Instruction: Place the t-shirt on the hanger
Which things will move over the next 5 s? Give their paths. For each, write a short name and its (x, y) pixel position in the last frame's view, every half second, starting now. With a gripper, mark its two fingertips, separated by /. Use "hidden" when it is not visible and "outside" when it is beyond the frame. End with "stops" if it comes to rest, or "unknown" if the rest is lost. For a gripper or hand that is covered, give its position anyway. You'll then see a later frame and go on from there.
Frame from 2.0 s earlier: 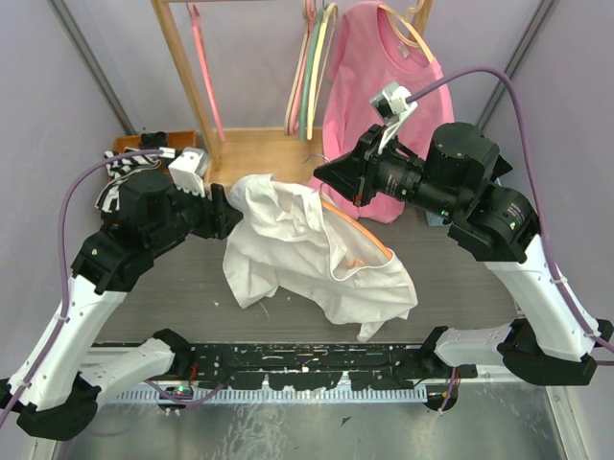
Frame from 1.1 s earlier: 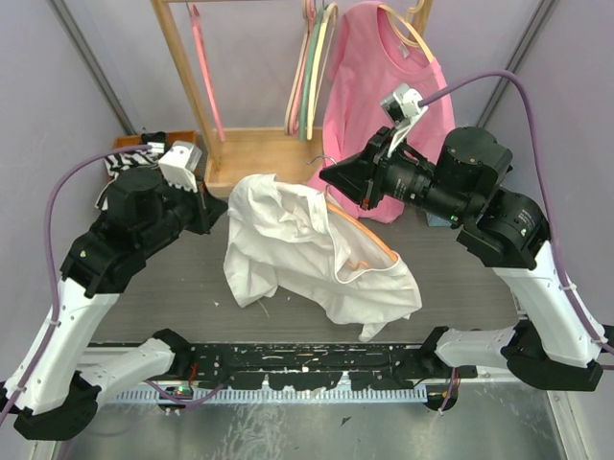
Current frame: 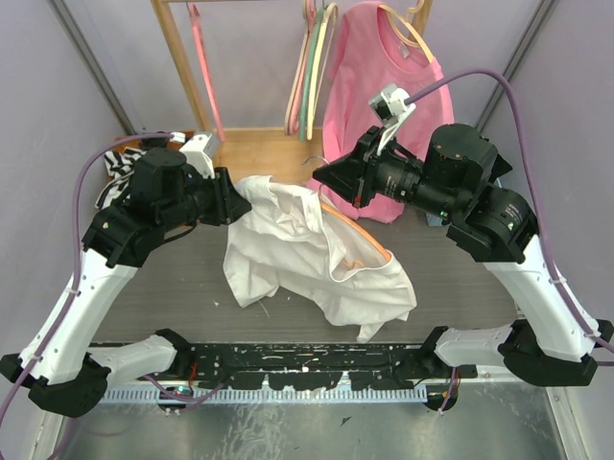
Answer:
white t-shirt: (311, 258) (306, 256) (300, 251) (288, 242) (281, 232) (292, 237) (304, 243) (317, 250) stops
orange hanger: (322, 221) (322, 223) (324, 223) (325, 222) (329, 224) (331, 221) (333, 216) (334, 212) (328, 208) (320, 205) (315, 205)
robot's left gripper: (240, 204)/(250, 205) (230, 197)/(230, 197) (201, 182)/(201, 182) (178, 151)/(178, 151) (179, 123)/(179, 123) (167, 137)/(167, 137) (171, 175)/(171, 175) (146, 183)/(162, 180) (180, 177)/(203, 177) (218, 178)/(238, 181) (233, 183)/(239, 184)
robot's right gripper: (314, 172)/(316, 171) (312, 174)/(314, 173) (318, 174)/(320, 173) (323, 174)/(324, 172) (330, 178)/(331, 176) (340, 170)/(341, 168) (344, 162)/(345, 161) (344, 160)/(345, 159) (331, 158)/(332, 157) (322, 156)/(323, 155) (316, 155)/(317, 154)

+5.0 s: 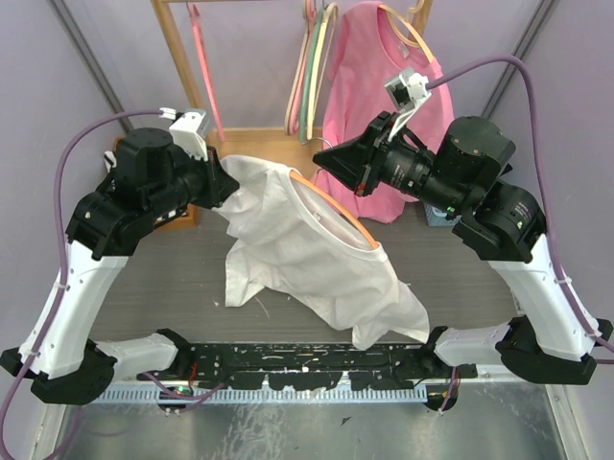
white t-shirt: (316, 254) (307, 249) (303, 243) (307, 245) (312, 254) (306, 255) (292, 252) (281, 250) (275, 248) stops
orange hanger: (315, 205) (320, 207) (318, 203) (318, 201) (307, 202) (290, 196) (272, 194) (257, 193) (250, 191) stops
robot's left gripper: (236, 183)/(237, 183) (212, 157)/(212, 157) (205, 135)/(205, 135) (186, 135)/(207, 136) (178, 132)/(206, 135) (222, 143)/(241, 148) (227, 149)/(245, 156) (232, 153)/(251, 160) (243, 156)/(259, 162) (258, 162)/(258, 162) (249, 166)/(249, 166)
robot's right gripper: (315, 155)/(317, 154) (324, 159)/(325, 157) (327, 160)/(328, 158) (330, 160)/(331, 159) (317, 158)/(319, 157) (287, 150)/(288, 149) (267, 150)/(268, 149) (250, 151)/(251, 150) (242, 145)/(243, 144) (243, 143)/(244, 142) (265, 142)/(279, 135)

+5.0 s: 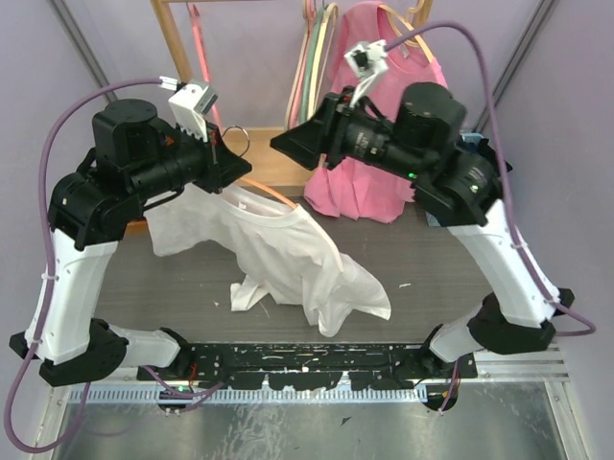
white t-shirt: (272, 249) (283, 243) (294, 236) (294, 235) (292, 235) (289, 236) (287, 235) (285, 235) (288, 244) (290, 252) (291, 253)
orange hanger: (247, 191) (241, 167) (236, 144) (238, 143) (242, 149) (245, 153) (245, 153) (245, 153) (254, 167) (262, 181) (264, 183)
robot's left gripper: (248, 165)/(248, 165) (225, 115)/(225, 115) (214, 88)/(214, 88) (233, 96)/(233, 96) (230, 104)/(230, 104) (230, 113)/(230, 113) (232, 118)/(232, 118) (229, 112)/(229, 112) (246, 131)/(246, 131) (259, 149)/(259, 149) (262, 150)/(262, 150)
robot's right gripper: (272, 142)/(286, 134) (359, 157)/(374, 146) (393, 178)/(407, 163) (380, 241)/(386, 218) (366, 237)/(367, 234) (386, 240)/(386, 239) (381, 254)/(381, 252) (364, 261)/(370, 239) (374, 206)/(391, 182) (312, 202)/(331, 182) (305, 223)/(319, 204)

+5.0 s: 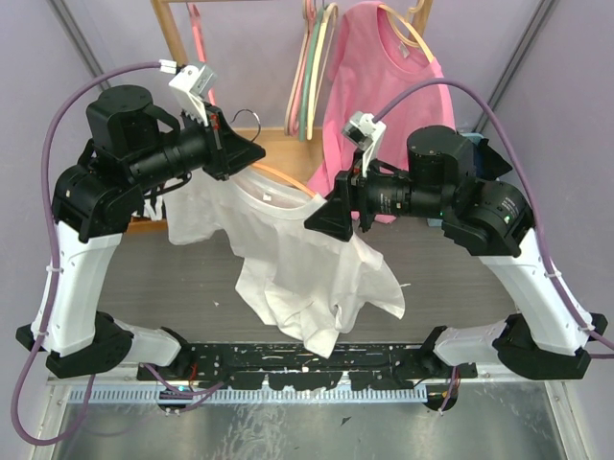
white t-shirt: (291, 253) (290, 253) (308, 259) (337, 268) (372, 277) (374, 254) (361, 197) (358, 144) stops
orange hanger: (264, 183) (264, 183) (286, 193) (325, 203) (374, 207) (390, 165) (371, 92) (380, 46) stops
robot's left gripper: (262, 150)/(262, 150) (263, 150)/(263, 150) (256, 142)/(268, 148) (235, 140)/(249, 147) (226, 168)/(256, 179) (230, 200)/(260, 209) (231, 204)/(259, 213) (233, 204)/(262, 212) (235, 202)/(264, 211) (240, 210)/(269, 217) (256, 211)/(285, 213)
robot's right gripper: (305, 223)/(319, 205) (305, 216)/(308, 212) (319, 222)/(323, 218) (364, 237)/(369, 233) (398, 242)/(404, 239) (406, 201)/(414, 199) (379, 121)/(387, 121) (377, 74)/(384, 74) (381, 71)/(388, 71) (374, 80)/(382, 81) (378, 87)/(407, 89)

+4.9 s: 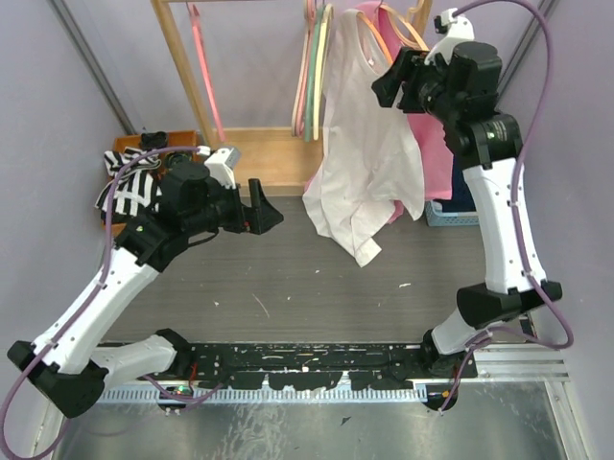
white t-shirt: (362, 144) (366, 140) (368, 140) (369, 140) (369, 140) (369, 140) (369, 140) (369, 140) (368, 135) stops
pink hanger with wavy bar: (206, 71) (206, 69) (193, 70) stops
robot's left gripper: (253, 213)/(281, 216) (276, 187)/(301, 185) (296, 158)/(313, 156) (308, 162)/(323, 159) (324, 151)/(324, 151) (306, 162)/(315, 159) (314, 145)/(323, 142) (327, 151)/(335, 148) (327, 120)/(327, 120) (316, 121)/(316, 121) (293, 146)/(315, 139)
robot's right gripper: (374, 86)/(403, 87) (400, 137)/(428, 139) (395, 165)/(423, 167) (396, 176)/(424, 177) (394, 183)/(422, 185) (391, 191)/(419, 192) (392, 191)/(419, 193) (392, 193)/(419, 194) (391, 196)/(419, 197) (390, 198)/(418, 199) (380, 202)/(406, 205)

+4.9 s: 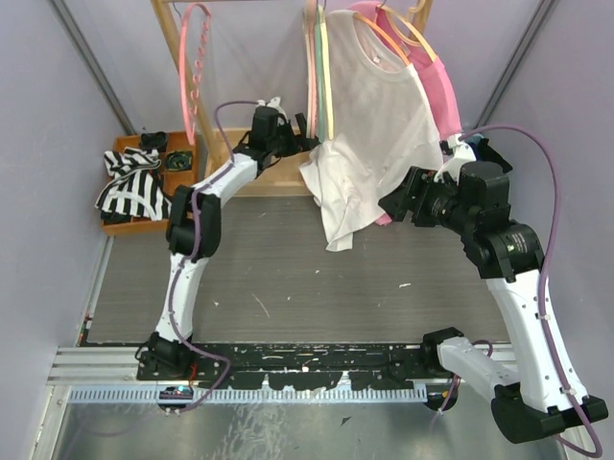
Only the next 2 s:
robot's left gripper: (295, 147)/(317, 140) (291, 183)/(316, 177) (271, 229)/(298, 229) (233, 246)/(261, 245) (224, 260)/(252, 259)
robot's right gripper: (382, 201)/(407, 204) (377, 209)/(405, 214) (385, 219)/(416, 228) (388, 227)/(421, 237) (386, 231)/(417, 239)

